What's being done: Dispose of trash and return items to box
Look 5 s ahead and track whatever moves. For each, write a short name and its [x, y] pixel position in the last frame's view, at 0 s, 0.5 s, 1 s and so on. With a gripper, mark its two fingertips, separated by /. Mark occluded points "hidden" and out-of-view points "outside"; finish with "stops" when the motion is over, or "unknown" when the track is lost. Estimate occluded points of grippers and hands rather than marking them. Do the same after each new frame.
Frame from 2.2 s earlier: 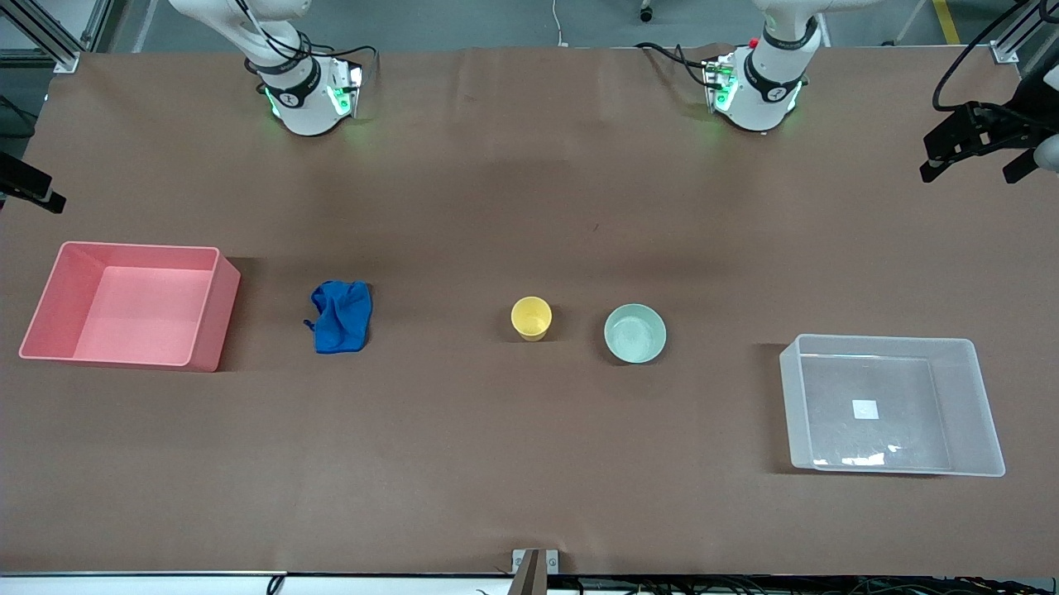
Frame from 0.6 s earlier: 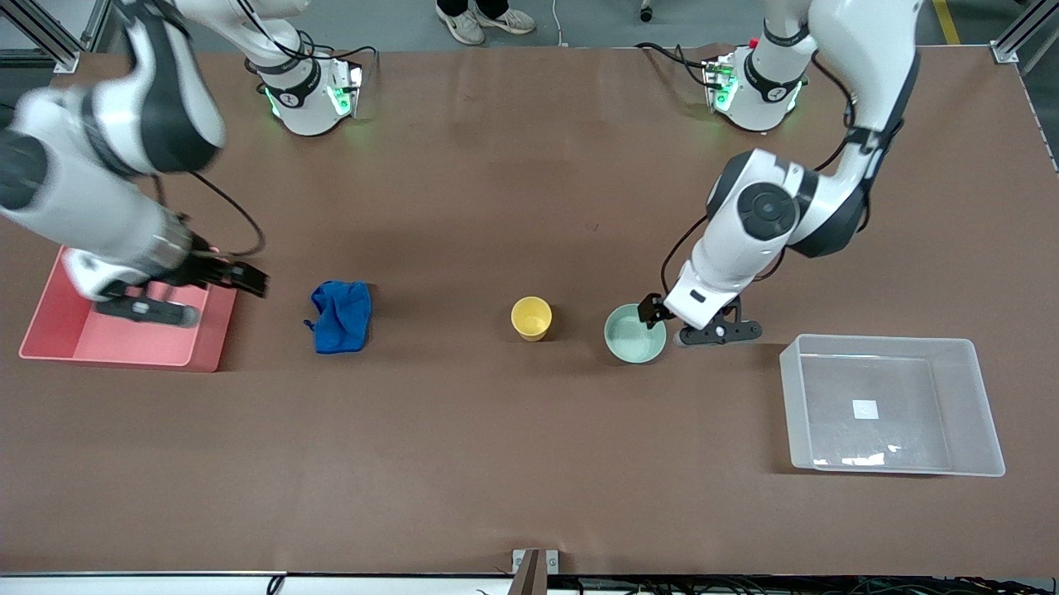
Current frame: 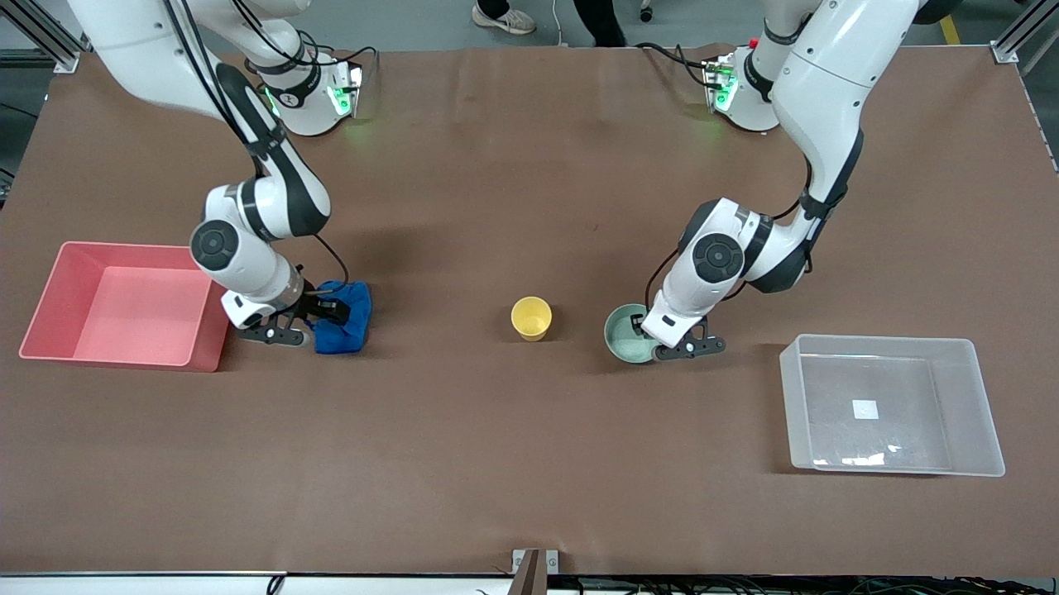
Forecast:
blue cloth: [341, 316] [272, 301] [204, 285] [147, 275] [158, 287] [169, 299] [177, 307] stops
green bowl: [634, 334] [723, 347] [813, 359] [886, 371] [867, 373] [848, 375] [836, 377] stops
robot's left gripper: [643, 335]/[665, 332] [662, 346]/[664, 346] [826, 372]/[828, 372] [915, 381]/[916, 381] [859, 381]/[868, 383] [822, 382]/[869, 389] [637, 340]/[686, 332] [539, 314]/[582, 301] [525, 301]/[562, 291] [534, 311]/[563, 302] [543, 316]/[559, 311]
robot's right gripper: [306, 315]/[342, 319] [322, 314]/[329, 315] [243, 285]/[247, 286] [103, 279]/[107, 279] [130, 300]/[135, 299] [129, 299]/[156, 296] [44, 278]/[101, 280] [1, 201]/[67, 206] [2, 174]/[72, 179] outside/[64, 186] outside/[62, 187]

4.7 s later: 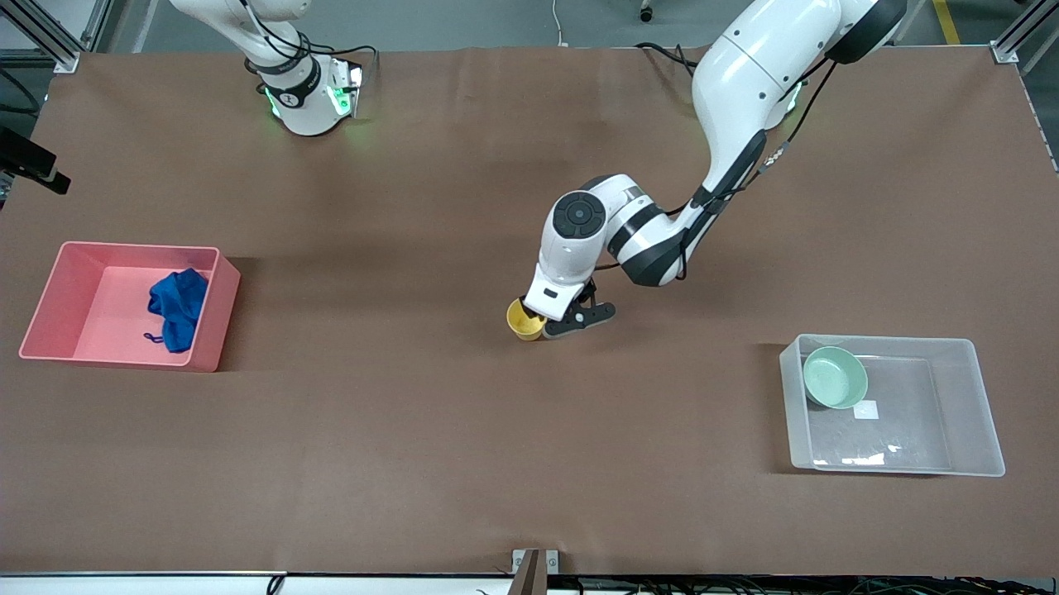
yellow cup: [526, 319] [529, 319] [528, 322] [592, 340] [764, 361] [875, 362] [860, 368] [847, 385] stops
robot's left gripper: [538, 316]/[563, 308] [545, 314]/[556, 310] [544, 315]/[547, 314] [609, 332]/[612, 331] [795, 364]/[799, 363] [899, 363]/[903, 363] [870, 373]/[873, 373] [861, 386]/[870, 386] [865, 374]/[913, 379] [924, 303]/[1002, 307] [889, 224]/[968, 230]

